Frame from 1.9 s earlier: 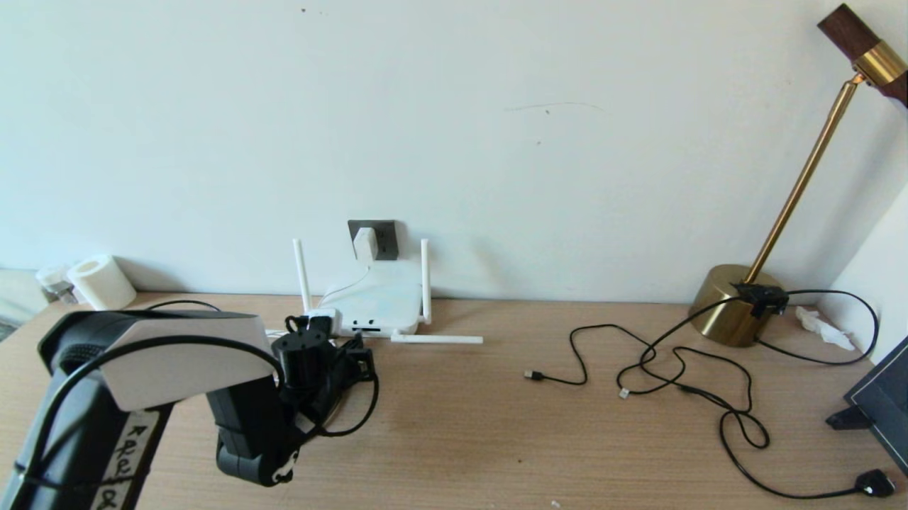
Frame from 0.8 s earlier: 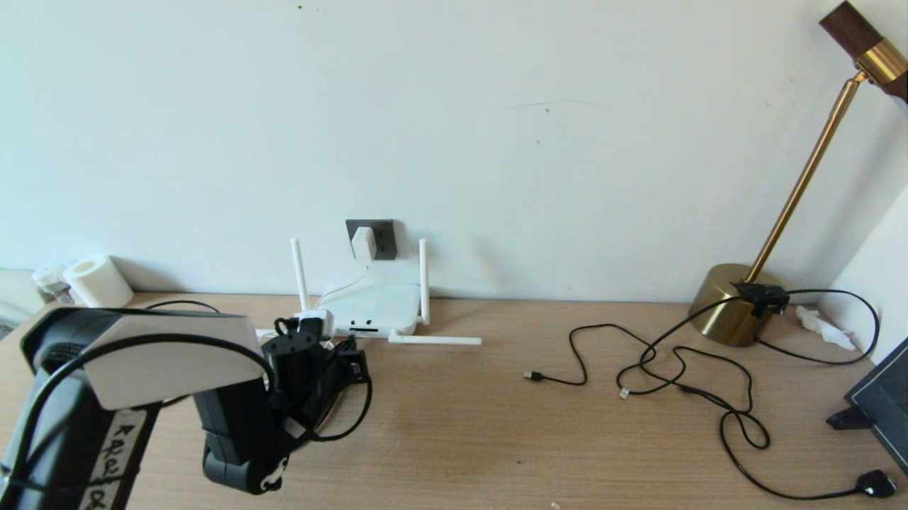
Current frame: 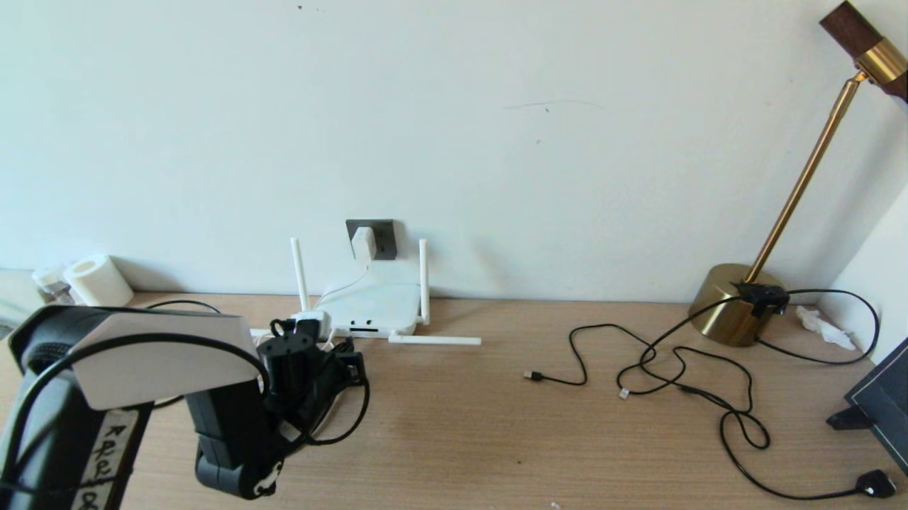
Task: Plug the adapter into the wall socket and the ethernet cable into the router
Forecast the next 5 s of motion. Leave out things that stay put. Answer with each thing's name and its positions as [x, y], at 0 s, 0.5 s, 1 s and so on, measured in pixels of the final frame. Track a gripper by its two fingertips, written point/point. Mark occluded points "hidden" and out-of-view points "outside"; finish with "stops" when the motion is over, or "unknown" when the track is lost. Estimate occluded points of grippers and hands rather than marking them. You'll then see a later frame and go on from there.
black robot gripper: [342, 348]/[350, 351] [344, 346]/[353, 349] [351, 348]/[359, 352] [350, 348]/[357, 354] [349, 344]/[355, 351] [348, 334]/[354, 341] [345, 330]/[351, 338] [346, 332]/[352, 339] stops

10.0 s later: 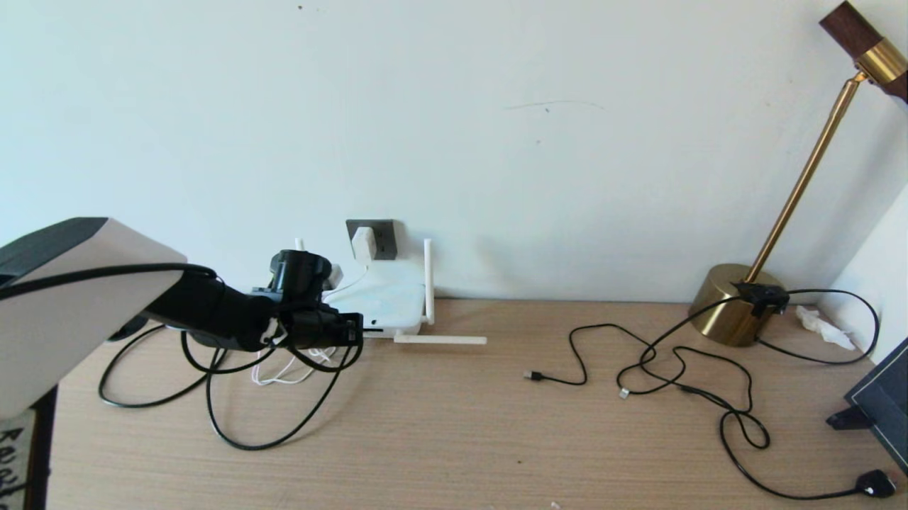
black ethernet cable: [223, 380] [221, 382] [221, 382] [221, 382] [218, 386] [214, 397] [211, 406] stops
black robot gripper: [352, 329]/[357, 336] [351, 332]/[357, 340] [350, 332]/[356, 339] [350, 331]/[356, 338] [348, 339]/[354, 346] [345, 358]/[351, 365] [345, 373]/[350, 380] [348, 372]/[356, 379] [348, 369]/[362, 379] [346, 376]/[363, 392] [343, 382]/[364, 405]

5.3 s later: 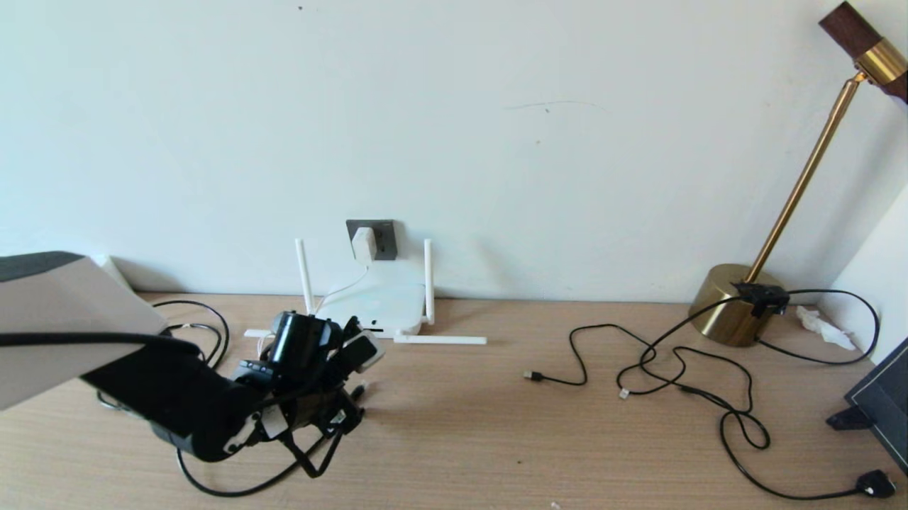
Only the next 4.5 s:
black robot gripper: [342, 385]/[365, 412] [347, 384]/[369, 410] [346, 385]/[367, 411] [344, 387]/[366, 413] [343, 389]/[363, 413] [341, 391]/[358, 411] [339, 395]/[349, 408] [338, 398]/[346, 407] [354, 418]/[362, 425] [340, 397]/[345, 405]

